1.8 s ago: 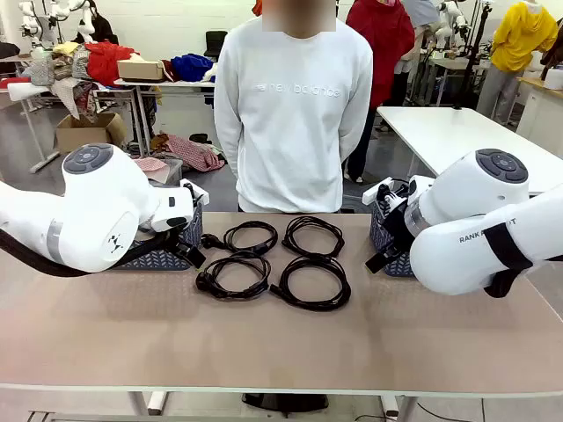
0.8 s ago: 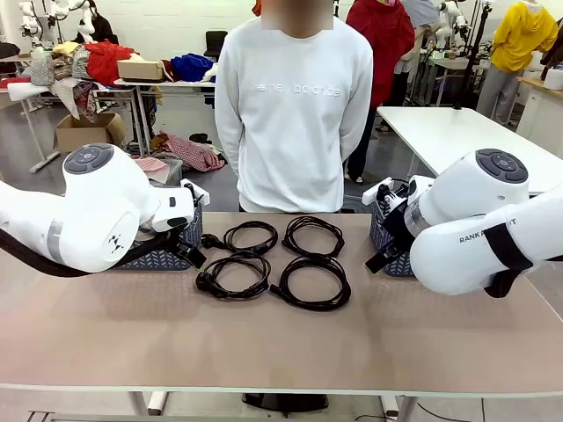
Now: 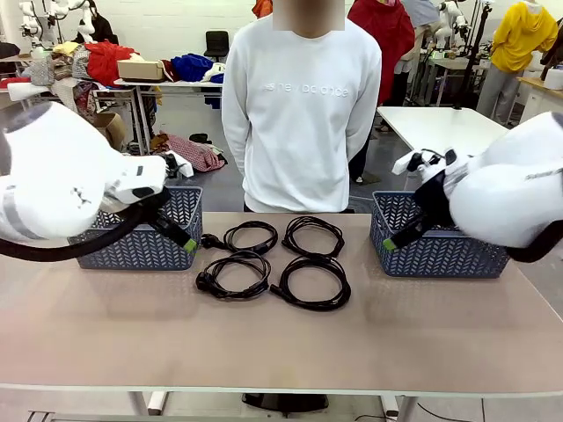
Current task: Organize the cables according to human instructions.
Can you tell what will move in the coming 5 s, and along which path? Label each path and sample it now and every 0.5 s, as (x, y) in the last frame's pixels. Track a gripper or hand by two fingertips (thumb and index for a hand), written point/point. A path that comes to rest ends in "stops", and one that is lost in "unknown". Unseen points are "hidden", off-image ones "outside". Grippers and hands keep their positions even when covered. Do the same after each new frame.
hand on the left: outside outside outside outside outside outside (222, 171)/(218, 178) (188, 183)/(173, 202) (182, 190)/(165, 212) stops
robot's left gripper: (192, 248)/(169, 228) (173, 235)/(155, 217) (162, 227)/(147, 209) (157, 227)/(143, 208) (158, 227)/(144, 208) (157, 227)/(143, 208) (157, 227)/(143, 208) (157, 227)/(143, 208) (157, 227)/(143, 208) (165, 234)/(152, 212) (202, 253)/(203, 224)
robot's right gripper: (409, 228)/(386, 246) (428, 214)/(410, 232) (440, 208)/(426, 225) stops

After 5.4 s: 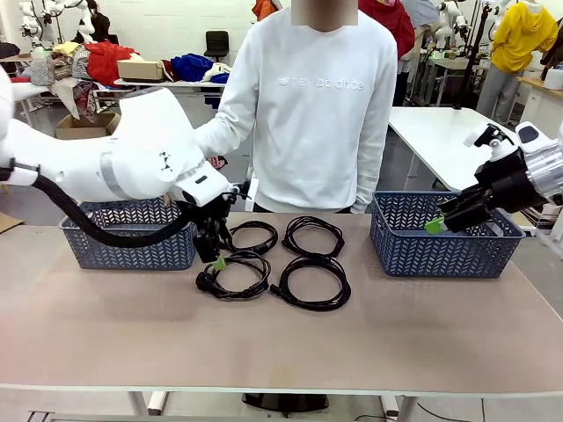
coiled black power cable: (233, 276) (233, 276) (233, 276) (233, 276) (233, 276) (233, 276) (233, 276) (233, 276) (232, 276) (220, 250) (205, 218)
robot's left gripper: (222, 267)/(229, 238) (222, 275)/(229, 247) (224, 276)/(231, 247) (224, 295)/(233, 267) (227, 306)/(237, 278) (231, 310)/(239, 283) (231, 309)/(238, 289) (234, 304)/(236, 296) (234, 299)/(235, 297) (231, 287)/(232, 283) (218, 235)/(219, 230)

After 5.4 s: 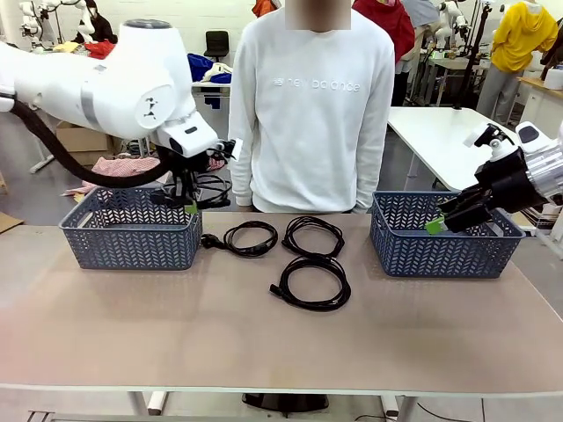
coiled black power cable: (193, 193) (183, 190) (182, 192) (156, 195) (148, 204) (147, 215) (145, 226) (144, 231) stops
robot's left gripper: (194, 212)/(195, 207) (185, 208)/(186, 203) (187, 209)/(188, 205) (157, 210)/(158, 206) (146, 213)/(147, 209) (148, 215)/(149, 211) (148, 219)/(151, 207) (145, 221)/(149, 200) (146, 223)/(151, 200) (147, 223)/(151, 200) (156, 221)/(159, 198)

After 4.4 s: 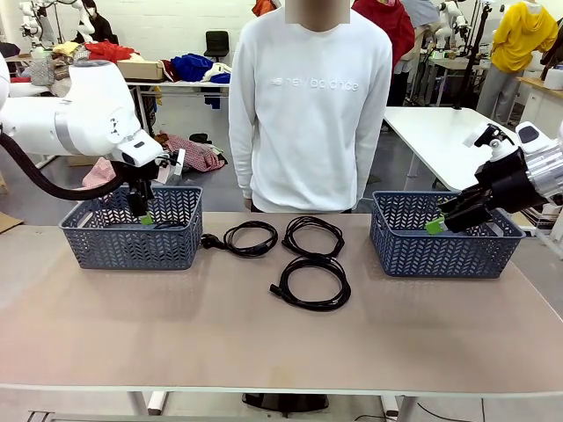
hand on the left: (253, 209)/(250, 216) (249, 214)/(245, 221) (242, 218)/(236, 225) (240, 220)/(234, 227) (240, 221)/(234, 228) (240, 221)/(234, 228) (239, 220)/(233, 227) (238, 220)/(231, 227) (238, 221)/(231, 228) (239, 221)/(233, 228) (246, 218)/(240, 225)
robot's left gripper: (146, 223)/(151, 200) (152, 222)/(155, 199) (181, 225)/(181, 202) (203, 244)/(203, 220) (202, 256)/(203, 231) stops
robot's right gripper: (441, 212)/(429, 229) (441, 212)/(429, 229) (441, 212)/(429, 229) (441, 212)/(429, 229) (441, 212)/(429, 229) (441, 212)/(429, 229) (441, 212)/(429, 229) (441, 212)/(429, 229) (441, 212)/(429, 229) (439, 213)/(427, 230) (401, 220)/(390, 240)

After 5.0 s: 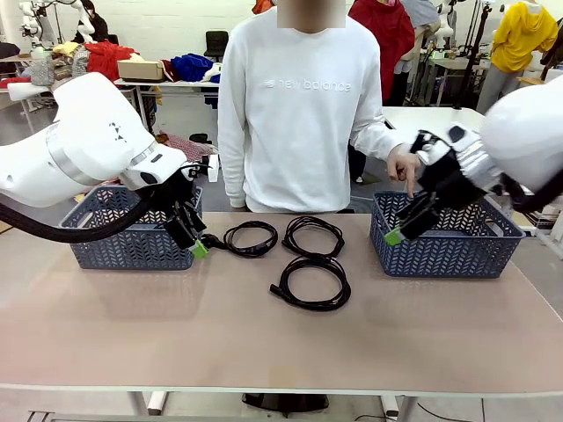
robot's right gripper: (401, 220)/(390, 240) (369, 237)/(357, 260) (347, 257)/(336, 282) (347, 261)/(336, 285) (343, 264)/(333, 289) (319, 272)/(308, 298) (311, 280)/(301, 306) (308, 289)/(298, 315) (309, 295)/(299, 320) (308, 296)/(299, 320) (304, 303)/(299, 317)

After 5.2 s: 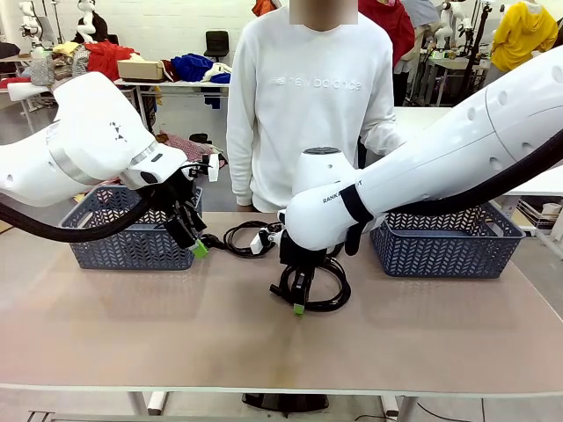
coiled black cable: (312, 283) (309, 284) (310, 278) (333, 241) (372, 206) (413, 198) (432, 198) (431, 214) (429, 230) (428, 243) (428, 243)
hand on the left: (252, 216)/(246, 223) (252, 216)/(247, 223) (253, 214)/(249, 220) (256, 208)/(252, 214) outside outside outside outside outside outside outside
robot's right gripper: (303, 304)/(299, 313) (302, 307)/(301, 310) (303, 309)/(301, 312) (333, 266)/(333, 270) (379, 231)/(381, 234) (426, 222)/(428, 225) (437, 216)/(438, 219) (437, 221)/(438, 224) (436, 219)/(440, 231) (435, 209)/(443, 229) (434, 210)/(442, 230)

